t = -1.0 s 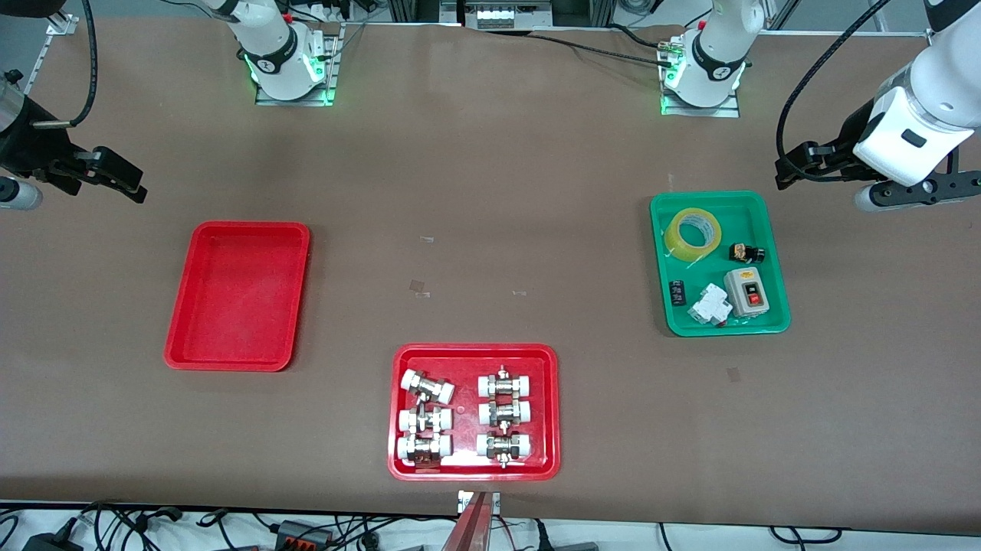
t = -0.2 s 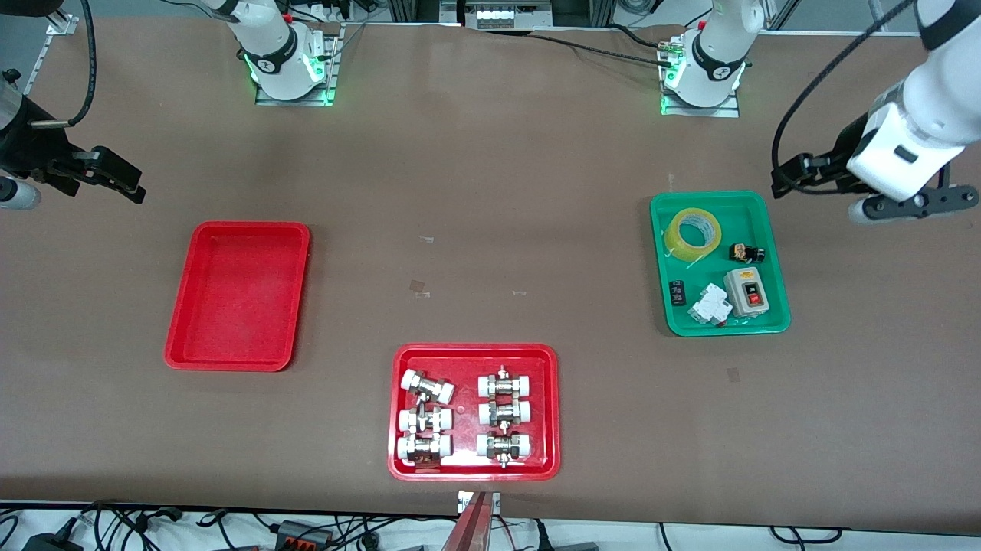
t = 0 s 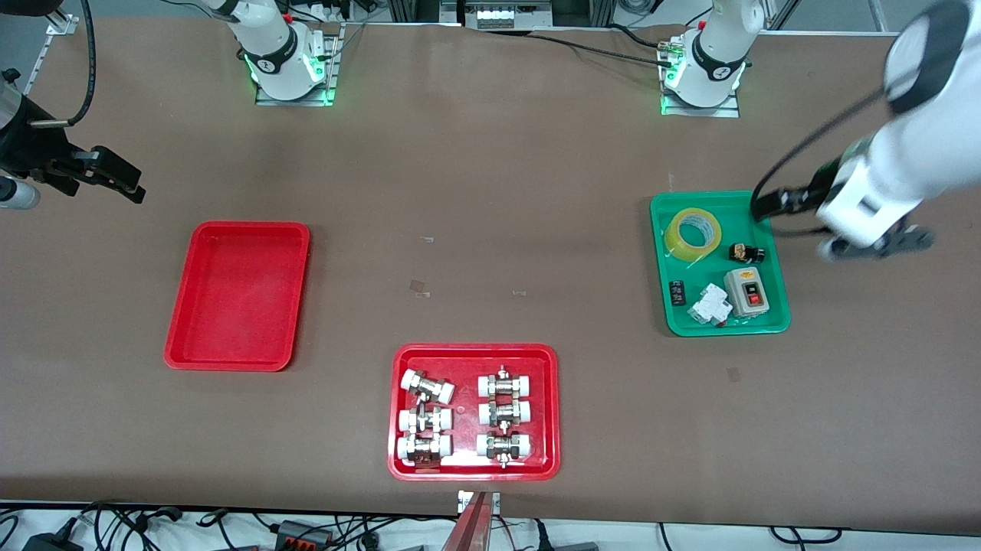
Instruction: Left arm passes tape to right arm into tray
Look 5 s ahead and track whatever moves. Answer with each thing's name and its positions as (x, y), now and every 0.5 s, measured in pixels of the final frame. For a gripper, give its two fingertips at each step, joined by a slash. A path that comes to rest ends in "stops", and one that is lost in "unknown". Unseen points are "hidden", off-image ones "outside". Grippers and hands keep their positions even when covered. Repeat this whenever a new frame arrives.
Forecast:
yellow tape roll: (693, 234) (693, 234) (693, 234) (690, 237) (694, 233) (701, 227) (733, 204) (688, 181) (585, 218) (483, 255) (430, 255)
robot's left gripper: (757, 215)/(811, 208) (692, 232)/(736, 228) (691, 218)/(731, 212) (683, 219)/(720, 213) (698, 224)/(720, 220) (711, 225)/(720, 223) (749, 199)/(760, 197) (709, 180)/(721, 181) (607, 241)/(616, 240) (482, 249)/(487, 241) (423, 235)/(427, 225)
robot's right gripper: (78, 191)/(139, 198) (78, 191)/(139, 198) (78, 191)/(139, 198) (78, 191)/(139, 198) (78, 191)/(139, 198) (78, 191)/(139, 198) (78, 191)/(139, 198) (89, 195)/(147, 203) (132, 214)/(167, 213) (218, 236)/(236, 229) (305, 256)/(330, 242)

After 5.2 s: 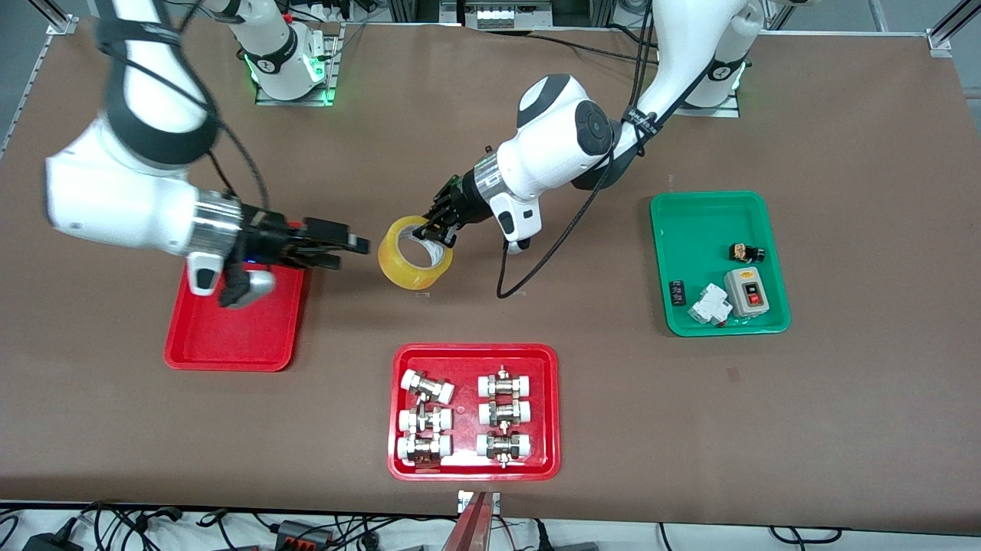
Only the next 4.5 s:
yellow tape roll: (415, 253) (413, 257) (411, 259) (411, 273) (390, 292) (343, 294) (288, 286) (247, 281) (244, 286) (241, 290)
robot's left gripper: (415, 235)/(418, 226) (409, 239)/(411, 228) (408, 240)/(410, 230) (416, 253)/(419, 240) (483, 290)/(497, 247) (624, 264)/(657, 226) (738, 214)/(797, 199) (740, 200)/(798, 188) (751, 191)/(812, 179) (740, 191)/(798, 181)
robot's right gripper: (338, 263)/(365, 248) (373, 271)/(403, 258) (379, 275)/(397, 266) (380, 277)/(398, 269) (366, 285)/(383, 278) (291, 285)/(302, 278) (223, 272)/(229, 263) (222, 281)/(230, 269) (197, 308)/(220, 280) (142, 306)/(182, 280)

